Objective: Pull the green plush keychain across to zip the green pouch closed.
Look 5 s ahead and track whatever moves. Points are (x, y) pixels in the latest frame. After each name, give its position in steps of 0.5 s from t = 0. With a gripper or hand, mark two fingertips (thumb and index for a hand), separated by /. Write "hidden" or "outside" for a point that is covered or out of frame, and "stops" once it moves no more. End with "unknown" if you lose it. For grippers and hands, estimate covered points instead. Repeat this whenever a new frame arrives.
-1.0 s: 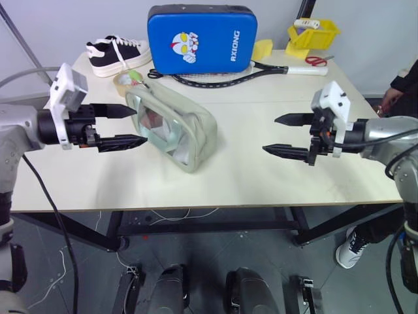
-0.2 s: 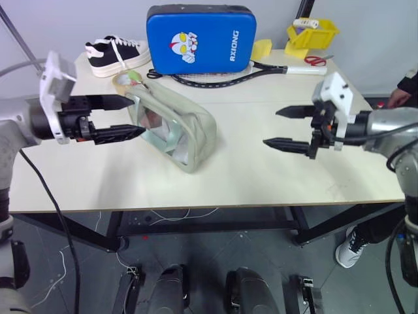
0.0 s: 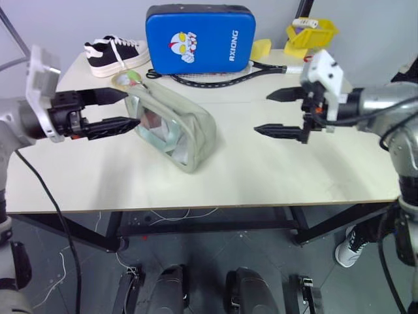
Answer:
green pouch: (172, 126) (164, 126) (159, 126) (189, 140) (198, 143) stops
green plush keychain: (133, 78) (125, 77) (118, 77) (128, 120) (136, 133) (137, 130) (140, 129) (144, 128) (146, 132) (145, 132) (145, 128)
left gripper: (128, 95)/(140, 122) (110, 104)/(120, 135) (103, 107)/(114, 137) (105, 108)/(118, 138) (111, 106)/(122, 136) (116, 105)/(126, 135) (121, 109)/(130, 138) (129, 105)/(141, 123) (144, 122)/(142, 127) (131, 120)/(137, 131) (143, 128)/(143, 135)
right gripper: (266, 97)/(253, 128) (163, 76)/(157, 113) (144, 98)/(155, 121) (200, 118)/(200, 129) (216, 123)/(213, 132) (224, 123)/(221, 137) (246, 125)/(243, 149) (251, 133)/(246, 142) stops

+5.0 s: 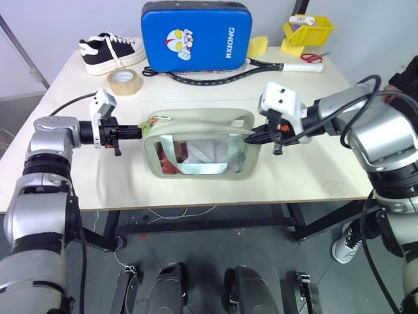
green plush keychain: (145, 128) (133, 109) (185, 116) (182, 114) (182, 113) (180, 111) (184, 112) (184, 112) (227, 84) (282, 148) (266, 160)
left gripper: (143, 128)/(143, 135) (131, 101)/(130, 107) (185, 92)/(189, 113) (164, 111)/(169, 132) (149, 135)/(155, 150) (150, 138)/(154, 143) (154, 139)/(158, 143) (154, 139)/(158, 143) (153, 138)/(157, 142) (152, 146)/(155, 150) (150, 147)/(154, 150)
right gripper: (249, 132)/(244, 140) (248, 132)/(242, 141) (246, 132)/(240, 141) (244, 132)/(238, 140) (243, 132)/(237, 139) (242, 130)/(239, 152) (189, 82)/(179, 111) (185, 101)/(182, 110) (233, 74)/(229, 80) (285, 147)/(286, 153) (274, 149)/(269, 160)
human hand: outside outside outside outside (381, 97)/(374, 105) outside (394, 110)/(387, 117) (389, 105)/(382, 113) outside (381, 101)/(374, 109) (394, 105)/(387, 112)

